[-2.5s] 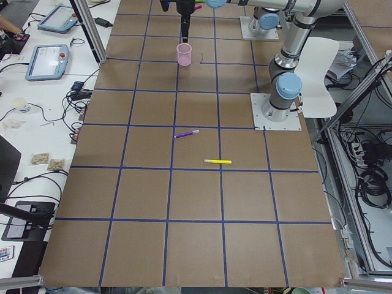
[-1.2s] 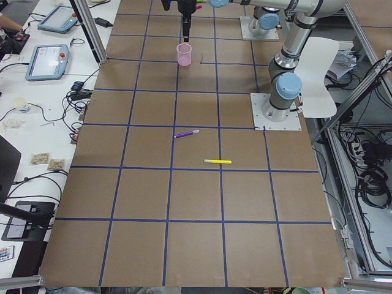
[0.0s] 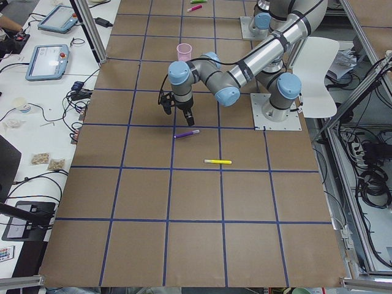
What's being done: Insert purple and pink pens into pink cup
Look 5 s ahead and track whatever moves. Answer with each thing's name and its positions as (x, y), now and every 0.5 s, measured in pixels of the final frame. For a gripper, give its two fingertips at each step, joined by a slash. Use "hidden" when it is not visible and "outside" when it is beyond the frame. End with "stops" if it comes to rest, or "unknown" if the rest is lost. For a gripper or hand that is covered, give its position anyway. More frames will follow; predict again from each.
purple pen: (186, 134) (186, 134) (186, 134) (186, 133) (186, 133) (186, 132) (185, 131) (185, 126) (184, 117) (183, 113) (183, 110)
pink pen: (195, 8) (195, 8) (195, 8) (195, 8) (195, 8) (195, 8) (195, 8) (195, 8) hidden hidden (177, 15)
left gripper: (191, 125)/(187, 116) (188, 131)/(184, 122) (185, 138)/(181, 127) (183, 142)/(179, 132) (181, 140)/(178, 132) (180, 138)/(178, 133) (179, 136)/(178, 132) (178, 130)/(177, 127) (176, 121)/(175, 117) (176, 117)/(174, 113) (175, 114)/(174, 110)
right gripper: outside outside outside outside outside outside (201, 9)/(198, 4) (200, 8)/(198, 5) outside outside (181, 11)/(179, 9)

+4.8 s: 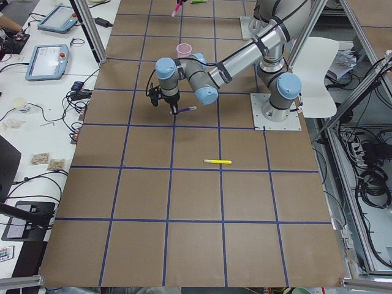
purple pen: (183, 110) (183, 110) (183, 110) (183, 109) (182, 108) (182, 106) (179, 85) (178, 66) (180, 53) (182, 40) (180, 43)
pink pen: (176, 9) (180, 27) (183, 44) (183, 46) (184, 48) stops
left gripper: (175, 114)/(174, 110) (175, 114)/(174, 110) (175, 114)/(174, 110) (175, 113)/(174, 109) (174, 112)/(174, 109) (174, 111)/(173, 107) (171, 88)/(171, 84) (171, 68)/(171, 65) (173, 54)/(174, 51) (176, 41)/(177, 38) (173, 43)/(175, 40)
right gripper: (181, 5)/(178, 3) (183, 21)/(180, 20) (185, 36)/(182, 35) (185, 35)/(180, 33) (185, 34)/(178, 31) (186, 33)/(175, 29) outside outside outside outside outside

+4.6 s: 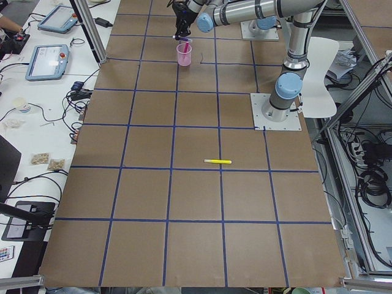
purple pen: (183, 39) (179, 44) (179, 45) (180, 46) (181, 48) (182, 51) (183, 54) stops
left gripper: (176, 39)/(178, 36) (173, 44)/(175, 41) (173, 45)/(175, 42) (174, 46)/(176, 43) (175, 47)/(176, 43) (177, 49)/(174, 41) (179, 50)/(172, 40) (176, 50)/(171, 39) (173, 50)/(171, 39) (176, 50)/(174, 39) (180, 50)/(178, 41)

